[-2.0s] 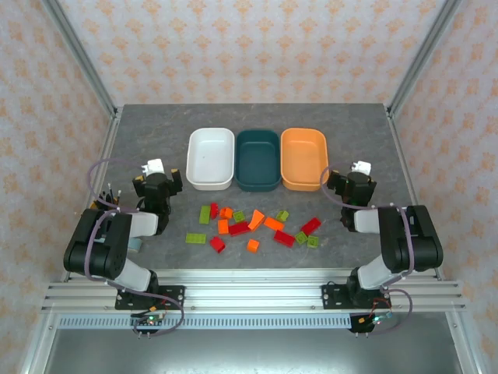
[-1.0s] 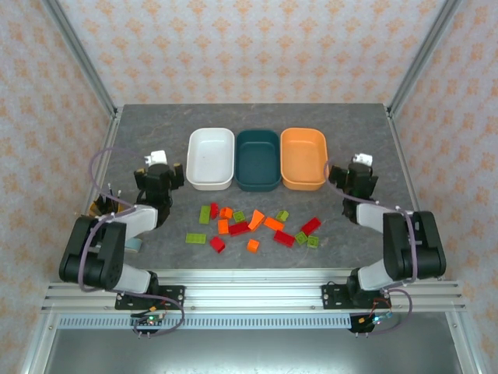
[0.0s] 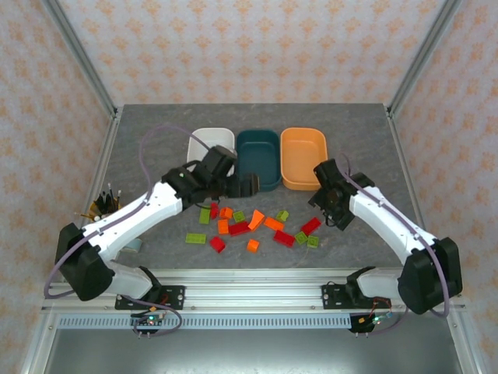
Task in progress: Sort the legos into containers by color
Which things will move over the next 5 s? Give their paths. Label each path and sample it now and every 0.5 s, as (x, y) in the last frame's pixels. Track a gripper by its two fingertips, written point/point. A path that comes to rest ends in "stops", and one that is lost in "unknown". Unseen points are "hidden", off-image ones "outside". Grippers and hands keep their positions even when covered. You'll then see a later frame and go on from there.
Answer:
long red brick: (310, 226) (311, 227) (311, 219) (309, 176) (309, 166) (312, 168) stops
robot's left gripper: (224, 185)/(253, 183) (234, 202)/(262, 204) (236, 202)/(263, 204) (251, 164)/(279, 162) (246, 158)/(274, 153) (195, 199)/(223, 193) (190, 224)/(211, 224) (194, 221)/(210, 222) (199, 219)/(210, 220) (195, 217)/(203, 217) (201, 168)/(210, 167)
robot's right gripper: (319, 205)/(337, 220) (307, 218)/(320, 230) (310, 225)/(317, 231) (308, 166)/(315, 171) (303, 162)/(314, 169) (273, 156)/(291, 160) (248, 204)/(266, 201) (247, 202)/(265, 199) (247, 203)/(265, 201) (239, 197)/(257, 194) (243, 168)/(261, 169)

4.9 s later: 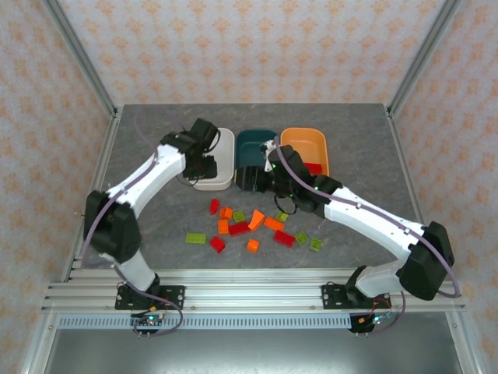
orange sloped brick: (256, 220) (256, 220) (256, 220) (256, 220) (255, 218) (251, 208) (254, 169) (257, 162) stops
robot's left gripper: (200, 176)/(209, 175) (202, 168)/(216, 167) (193, 153)/(214, 148) (187, 203)/(208, 197) (181, 215)/(202, 209) (181, 217)/(201, 210) (186, 188)/(207, 179) (181, 202)/(202, 190) (184, 243)/(196, 230) (194, 245)/(201, 229) (195, 245)/(199, 236)
robot's right gripper: (239, 174)/(257, 174) (255, 160)/(274, 163) (270, 175)/(291, 178) (260, 200)/(275, 204) (251, 217)/(262, 223) (250, 211)/(255, 214) (252, 159)/(257, 161) (249, 158)/(263, 163) (227, 190)/(243, 186) (233, 201)/(248, 195) (233, 201)/(248, 195)

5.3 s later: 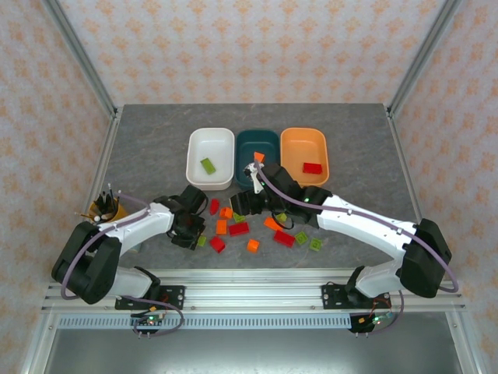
long green brick: (196, 239) (199, 218) (201, 198) (204, 177) (203, 178) hidden (203, 178) hidden hidden hidden hidden
long red brick: (284, 238) (284, 238) (284, 238) (284, 238) (284, 238) (284, 238) (283, 238) hidden hidden hidden (289, 170)
robot's left gripper: (195, 244)/(199, 236) (198, 195)/(203, 189) (201, 171)/(207, 168) (195, 177)/(210, 171) (200, 176)/(224, 169) (193, 205)/(220, 197) (192, 209)/(218, 201) (194, 208)/(219, 200) (204, 187)/(230, 178) (224, 171)/(249, 163) (219, 177)/(245, 168)
robot's right gripper: (233, 201)/(249, 195) (238, 191)/(254, 186) (260, 155)/(279, 160) (277, 173)/(296, 180) (276, 220)/(301, 223) (271, 235)/(294, 246) (272, 236)/(294, 247) (276, 236)/(292, 242) (282, 178)/(297, 186) (291, 164)/(302, 174) (288, 157)/(303, 170)

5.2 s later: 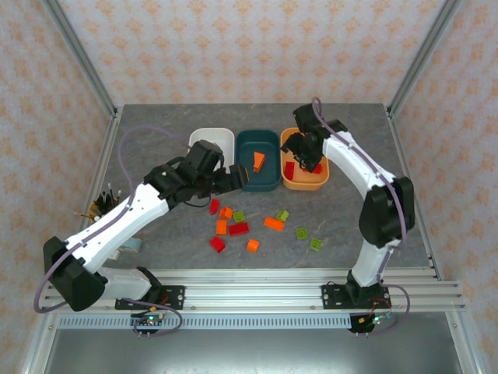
small green brick: (238, 216) (238, 216) (239, 217) (240, 215) (232, 195) (218, 171) (219, 175) stops
robot's left gripper: (217, 185)/(243, 178) (227, 217)/(246, 209) (232, 220)/(245, 214) (236, 218)/(245, 215) (239, 197)/(245, 195) (212, 166)/(217, 163) (209, 176)/(224, 169) (204, 194)/(224, 186) (198, 207)/(218, 198) stops
robot's right gripper: (287, 152)/(303, 165) (270, 204)/(290, 207) (275, 205)/(294, 207) (276, 205)/(295, 208) (276, 202)/(296, 205) (266, 189)/(285, 192) (265, 192)/(284, 195) (262, 227)/(283, 222) (266, 228)/(287, 223) (261, 230)/(280, 224) (265, 233)/(277, 229)

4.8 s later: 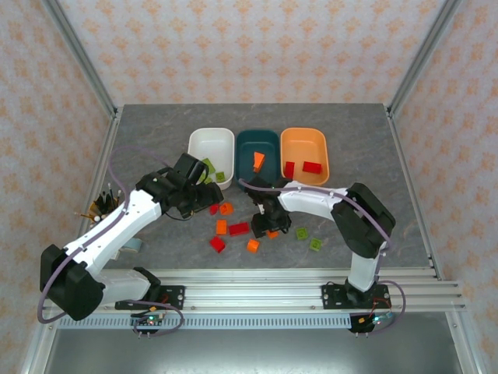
long orange brick: (270, 229) (272, 229) (267, 209) (258, 178) (253, 178) (248, 178) hidden hidden hidden hidden (246, 178)
robot's left gripper: (198, 208)/(218, 198) (203, 218)/(221, 208) (205, 220)/(222, 209) (205, 191)/(223, 180) (202, 196)/(221, 185) (198, 203)/(216, 193) (198, 209)/(217, 200) (217, 213)/(235, 208) (268, 209)/(284, 213) (271, 214)/(282, 219) (270, 209)/(276, 211)
robot's right gripper: (261, 235)/(276, 229) (267, 232)/(275, 229) (269, 222)/(275, 220) (253, 166)/(260, 166) (245, 171)/(261, 171) (261, 161)/(278, 162) (277, 193)/(294, 193) (292, 209)/(309, 212) (310, 207)/(331, 216) (317, 209)/(339, 220) (308, 205)/(328, 214)

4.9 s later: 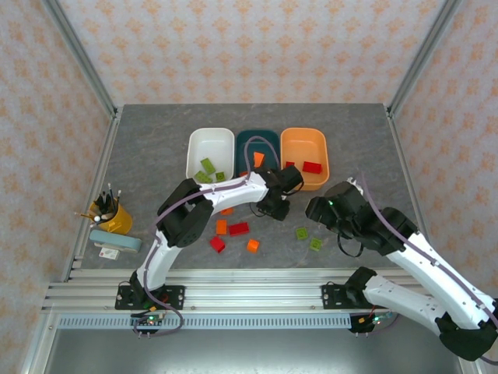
long red brick: (238, 229) (238, 229) (238, 229) (238, 229) (238, 229) hidden (248, 215) (259, 198) (275, 188) (292, 180) (302, 175)
robot's left gripper: (273, 213)/(279, 215) (224, 160)/(230, 159) (215, 163)/(223, 159) (205, 161)/(221, 153) (181, 202)/(199, 191) (177, 208)/(194, 196) (177, 210)/(195, 198) (191, 213)/(209, 203) (217, 197)/(235, 189) (215, 198)/(233, 189) (206, 211)/(225, 203)
robot's right gripper: (313, 208)/(334, 218) (273, 193)/(292, 197) (247, 179)/(268, 181) (241, 206)/(261, 200) (235, 240)/(256, 222) (236, 235)/(254, 216) (239, 225)/(250, 217) (247, 213)/(255, 210) (296, 169)/(303, 169) (293, 171)/(310, 172) (273, 169)/(292, 169)

